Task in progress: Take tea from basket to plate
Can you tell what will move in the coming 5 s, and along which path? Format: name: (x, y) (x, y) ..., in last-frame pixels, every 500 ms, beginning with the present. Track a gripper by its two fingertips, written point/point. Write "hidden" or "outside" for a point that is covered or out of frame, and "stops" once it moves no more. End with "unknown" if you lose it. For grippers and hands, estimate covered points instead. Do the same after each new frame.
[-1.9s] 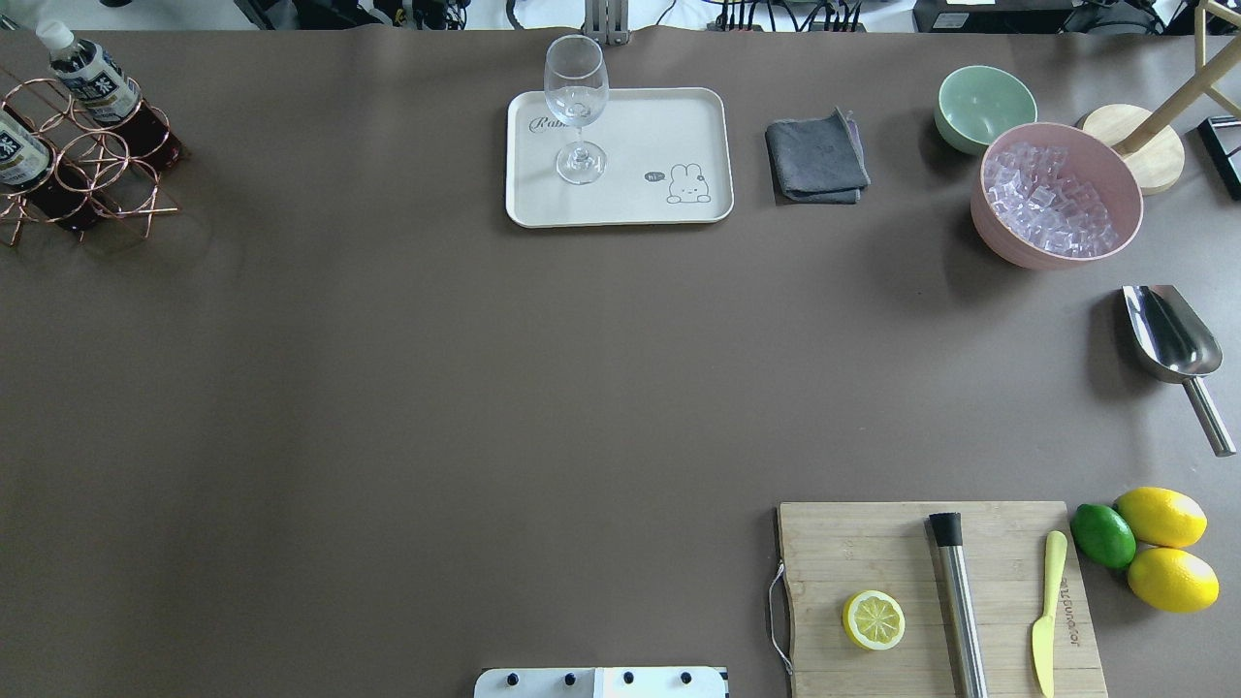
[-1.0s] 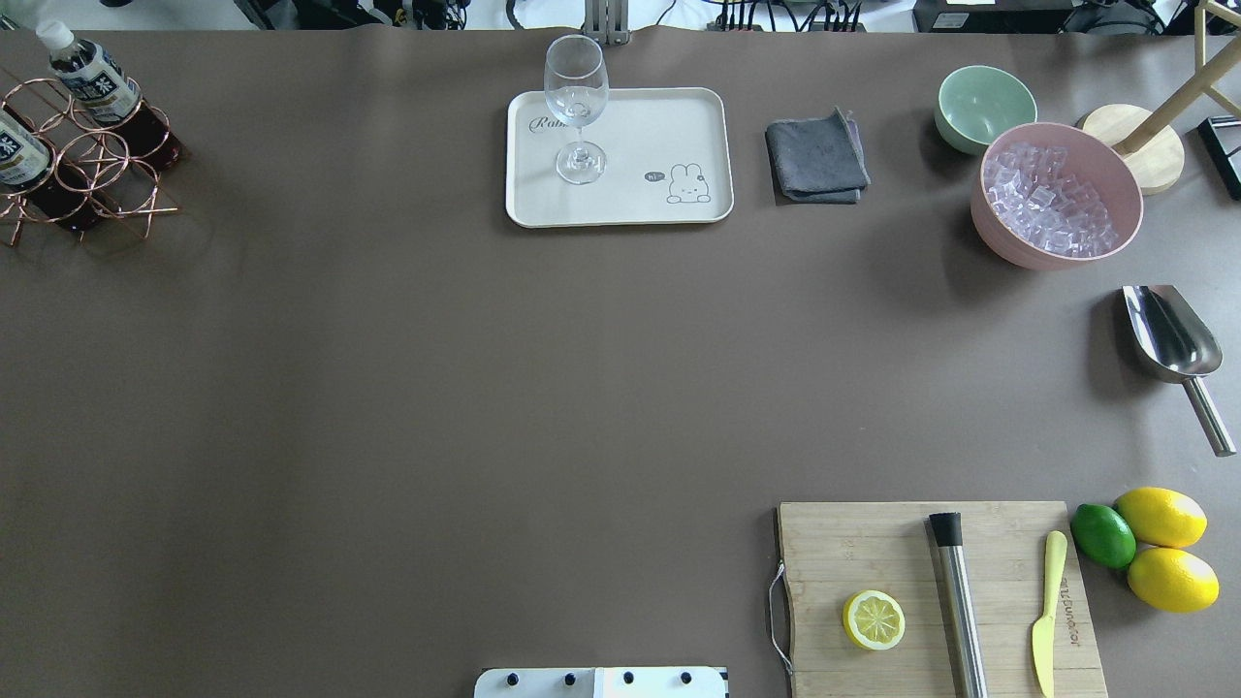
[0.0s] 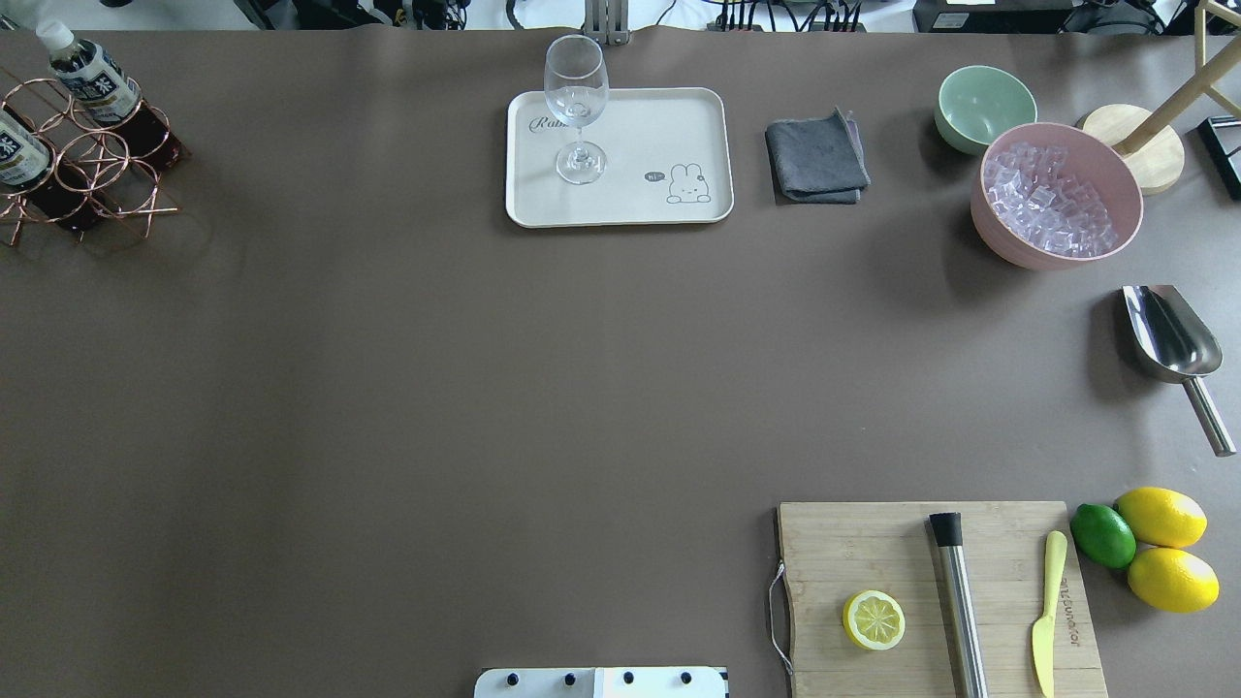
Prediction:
robot's right gripper: outside outside outside outside outside outside outside (1138, 279)/(1170, 245) (1031, 268)/(1053, 227) (931, 242)/(949, 197) (868, 226)/(880, 174)

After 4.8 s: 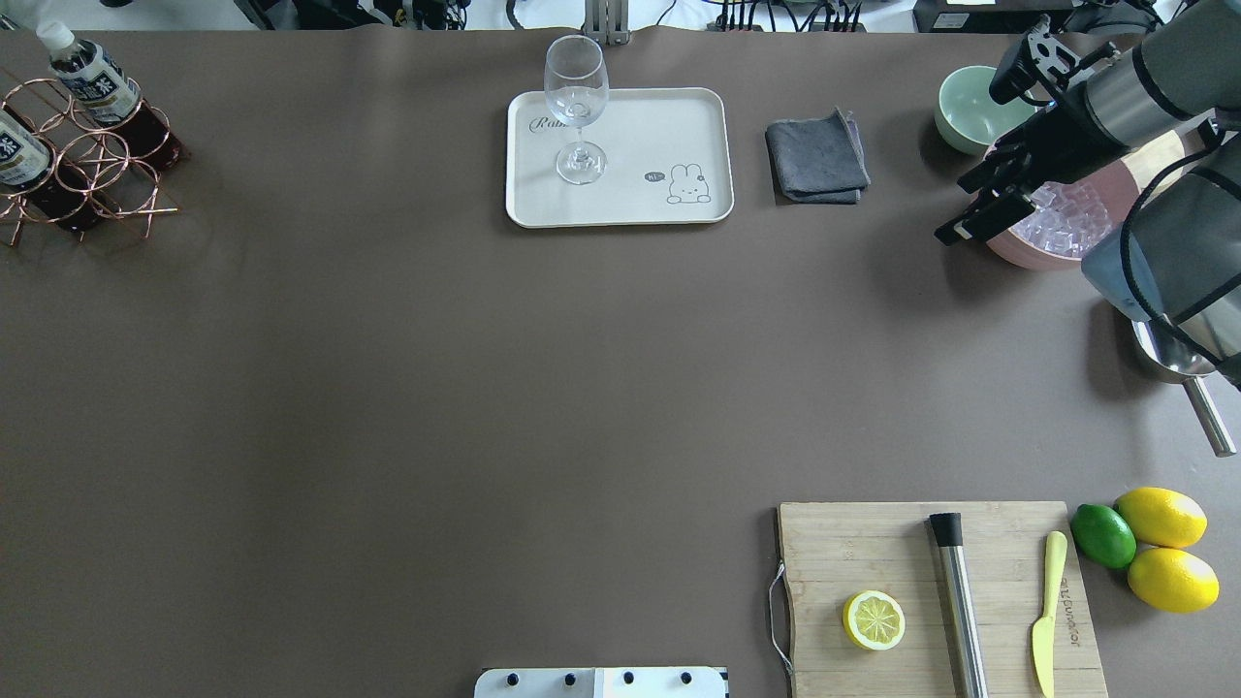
copper wire bottle basket: (58, 155) (58, 155) (60, 156) (83, 166) (141, 187) (341, 264) (473, 336) (531, 374) (589, 412) (601, 421) (601, 421)
tea bottle with white cap: (112, 99) (112, 99) (115, 100) (139, 109) (207, 131) (431, 211) (557, 281) (615, 325) (674, 368) (690, 381) (690, 382)
tea bottle with white cap: (29, 165) (29, 165) (30, 166) (42, 179) (101, 206) (330, 293) (466, 364) (526, 406) (586, 448) (599, 458) (599, 458)
tea bottle with white cap: hidden hidden hidden hidden (60, 131) (255, 217) (380, 295) (444, 330) (508, 366) (524, 374) (524, 374)
robot's left gripper: outside outside outside outside outside (250, 116)/(250, 89) (464, 181)/(464, 154) (584, 286)/(584, 260) (630, 315)/(629, 290) stops
robot's right gripper: (893, 230)/(908, 182) (850, 232)/(855, 175) (829, 258)/(821, 190) (800, 246)/(789, 173) (765, 245)/(757, 169) (763, 241)/(755, 164) (768, 238)/(760, 159) (767, 236)/(759, 155) stops

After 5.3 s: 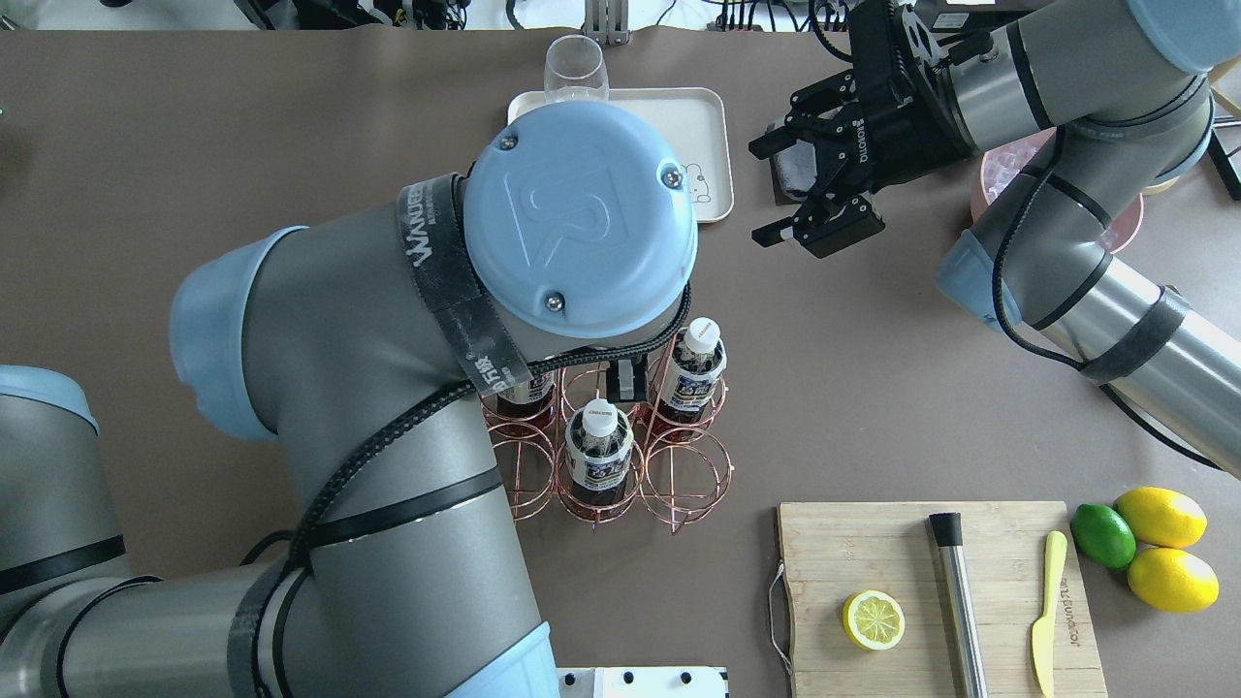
copper wire bottle basket: (601, 421) (599, 421) (597, 421) (595, 421) (595, 421) (595, 421) (595, 421) (595, 421) (593, 417) (573, 378) (552, 338)
tea bottle with white cap: (690, 382) (688, 380) (684, 381) (681, 382) (681, 384) (681, 386) (683, 392) (685, 362) (700, 270) (718, 162) (736, 55)
tea bottle with white cap: (599, 458) (597, 458) (593, 459) (589, 459) (589, 459) (589, 459) (587, 458) (587, 458) (585, 454) (561, 412) (536, 370)
tea bottle with white cap: (524, 374) (521, 376) (520, 377) (518, 378) (518, 378) (518, 378) (518, 378) (518, 378) (516, 375) (501, 338) (486, 300)
robot's left gripper: (637, 319)/(637, 293) (628, 322)/(627, 296) (623, 324)/(623, 298) (622, 325)/(622, 299) (622, 326)/(622, 300) (623, 326)/(623, 300) (622, 325)/(622, 299) (620, 323)/(619, 298) (619, 322)/(619, 297) (615, 321)/(615, 295) (545, 258)/(545, 230)
robot's right gripper: (752, 241)/(746, 161) (730, 286)/(722, 204) (706, 324)/(702, 242) (688, 362)/(686, 281) (687, 386)/(685, 309) (681, 390)/(679, 321) (673, 372)/(672, 342) (677, 340)/(677, 310) (697, 211)/(700, 181) (759, 44)/(768, 15) outside

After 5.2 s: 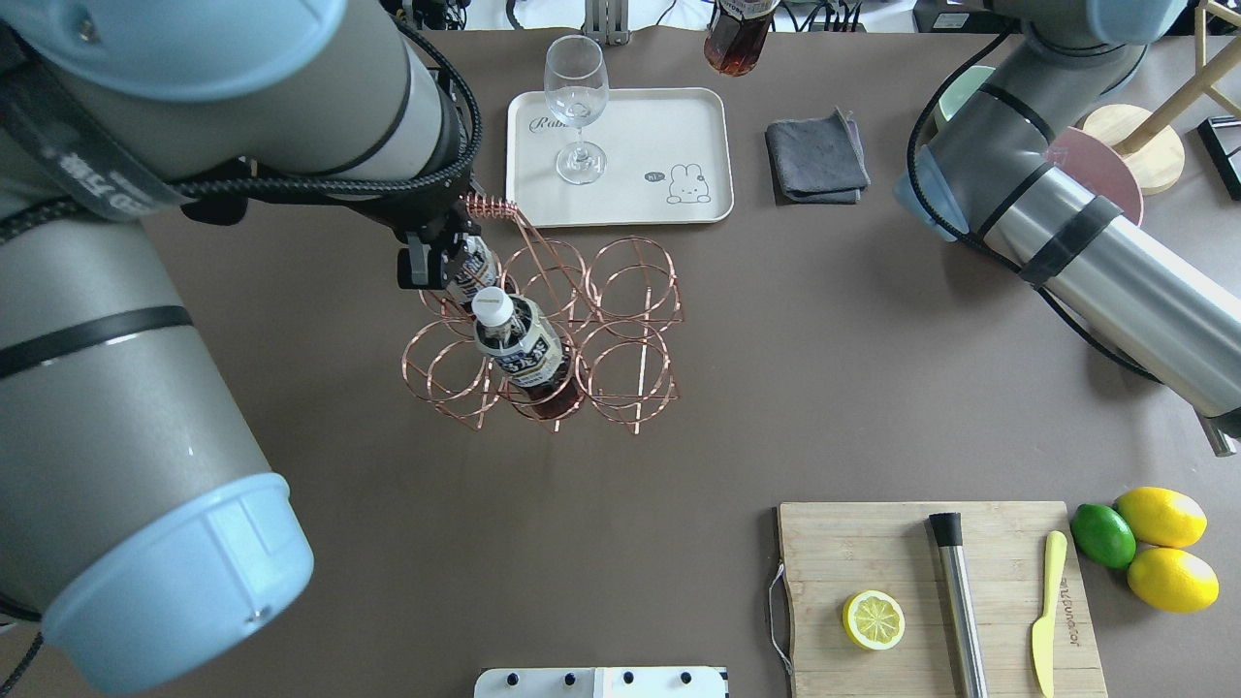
copper wire bottle basket: (545, 324) (398, 278) (279, 164) (120, 96) (74, 93) (76, 93) (93, 98) (109, 106) stops
tea bottle with white cap: (743, 15) (724, 39) (704, 74) (682, 109) (673, 116) stops
tea bottle with white cap: (527, 355) (380, 297) (253, 178) (90, 104) (28, 103) (30, 101) (52, 109) (68, 112) stops
tea bottle with white cap: (481, 287) (342, 214) (216, 105) (70, 43) hidden hidden (25, 48) stops
robot's left gripper: (492, 216)/(494, 187) (341, 125)/(347, 98) outside outside outside outside outside outside outside outside outside
robot's right gripper: outside outside (695, 12)/(716, 1) (672, 52)/(693, 42) (662, 61)/(691, 47) (678, 27)/outside (759, 68)/(809, 42) (850, 165)/(901, 144) (974, 248)/(1026, 237) (1105, 275)/(1166, 286) (1187, 295)/outside

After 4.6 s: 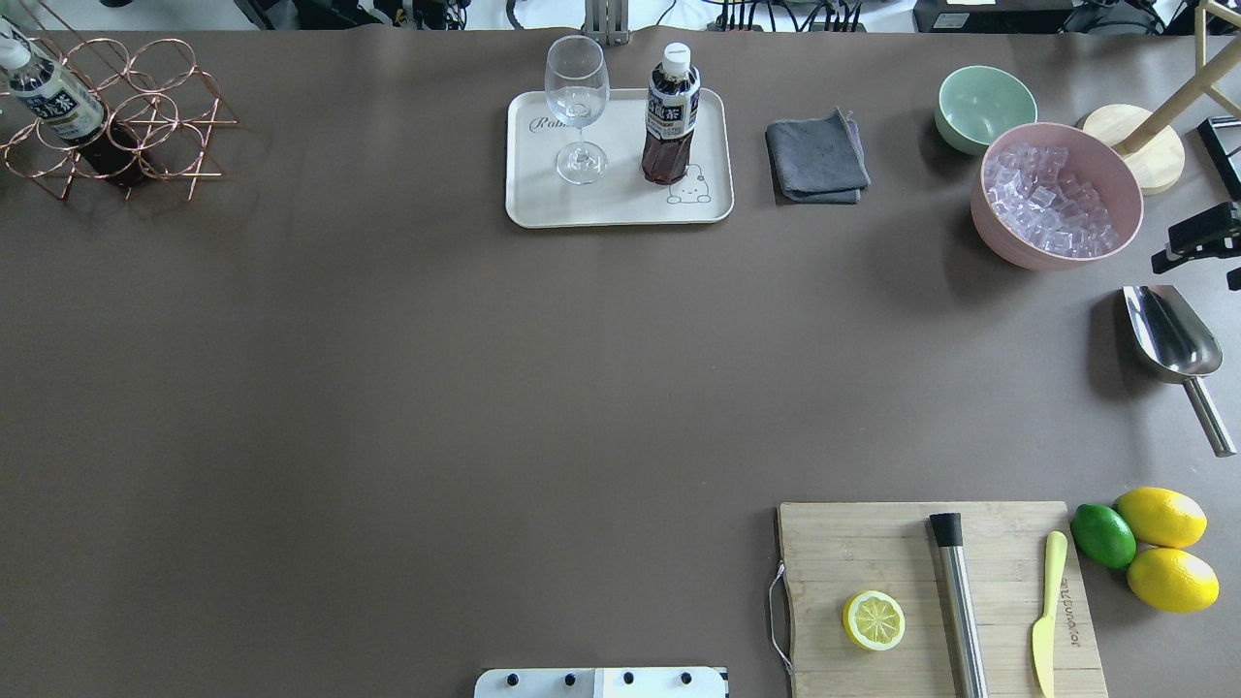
robot's right gripper: (1129, 276)/(1192, 291) (1206, 314)/outside outside outside outside stops

